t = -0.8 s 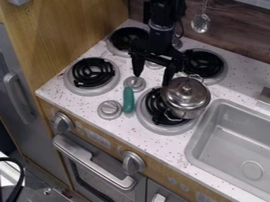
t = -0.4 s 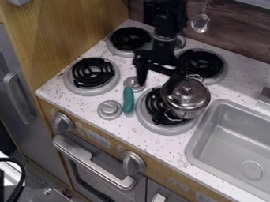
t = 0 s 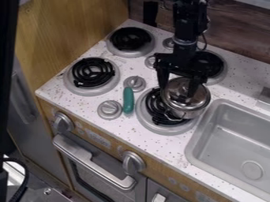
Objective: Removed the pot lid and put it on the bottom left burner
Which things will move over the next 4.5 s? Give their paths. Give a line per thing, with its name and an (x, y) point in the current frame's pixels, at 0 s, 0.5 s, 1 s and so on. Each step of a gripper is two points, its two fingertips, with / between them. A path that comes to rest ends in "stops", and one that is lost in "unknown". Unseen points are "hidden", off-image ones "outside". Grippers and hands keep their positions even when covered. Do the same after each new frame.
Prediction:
steel pot lid: (186, 93) (186, 93) (186, 93) (182, 94) (169, 84) (143, 63) (104, 72) (94, 72) (92, 71) (92, 71)
steel pot with two handles: (185, 98) (185, 98) (185, 98) (180, 99) (171, 98) (167, 97) stops
black robot gripper: (163, 89)/(190, 97) (168, 91)/(194, 100) (173, 93)/(196, 101) (174, 92)/(188, 98) (164, 82)/(173, 85) (137, 61)/(147, 64) (98, 70)/(109, 72) (88, 73)/(97, 74) (79, 71)/(96, 73) (83, 51)/(108, 56)

